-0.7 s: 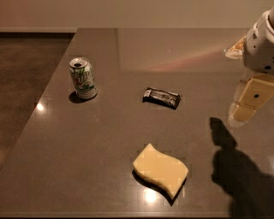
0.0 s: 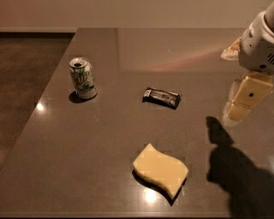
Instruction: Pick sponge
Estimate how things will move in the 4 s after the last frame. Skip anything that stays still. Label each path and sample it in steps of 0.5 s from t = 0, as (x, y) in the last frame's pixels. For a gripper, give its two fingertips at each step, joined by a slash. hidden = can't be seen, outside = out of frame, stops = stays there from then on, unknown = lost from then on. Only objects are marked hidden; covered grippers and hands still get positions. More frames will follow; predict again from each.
yellow sponge: (161, 170) (161, 170) (161, 170) (161, 170) (161, 170) (161, 170) (163, 163) (166, 154) (169, 145)
robot gripper: (222, 56)/(228, 123) (211, 66)/(214, 138) (192, 88)/(198, 167) (174, 113)/(182, 197) (161, 127)/(170, 214) (158, 134)/(167, 217) (159, 135)/(166, 203) (163, 132)/(166, 179) (167, 130)/(167, 156)

